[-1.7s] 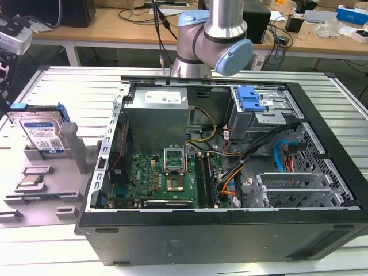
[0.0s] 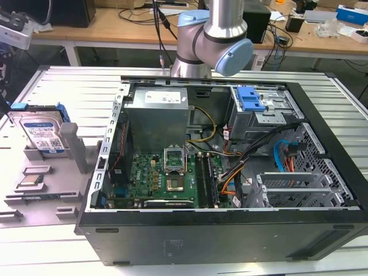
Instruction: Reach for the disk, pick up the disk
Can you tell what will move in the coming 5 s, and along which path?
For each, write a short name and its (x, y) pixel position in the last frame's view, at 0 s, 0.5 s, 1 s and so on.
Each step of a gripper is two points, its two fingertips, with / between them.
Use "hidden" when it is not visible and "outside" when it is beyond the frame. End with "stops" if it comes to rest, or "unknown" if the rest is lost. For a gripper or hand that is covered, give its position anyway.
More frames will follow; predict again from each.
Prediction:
black two-finger gripper: (9, 114)/(0, 125) (8, 114)/(0, 125) (8, 114)/(0, 125) (7, 113)/(0, 125) (7, 112)/(0, 124) (7, 111)/(0, 123) (7, 110)/(0, 122) (11, 106)/(1, 120) (16, 103)/(5, 117) (21, 102)/(12, 116) (24, 103)/(15, 117)

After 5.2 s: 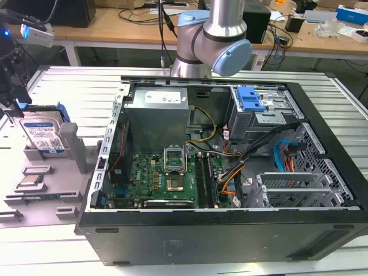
black two-finger gripper: (25, 103)/(17, 117) (28, 107)/(20, 121) (29, 110)/(21, 125) (31, 113)/(23, 128) (33, 116)/(25, 131) (32, 119)/(26, 131) (30, 122)/(26, 130) stops

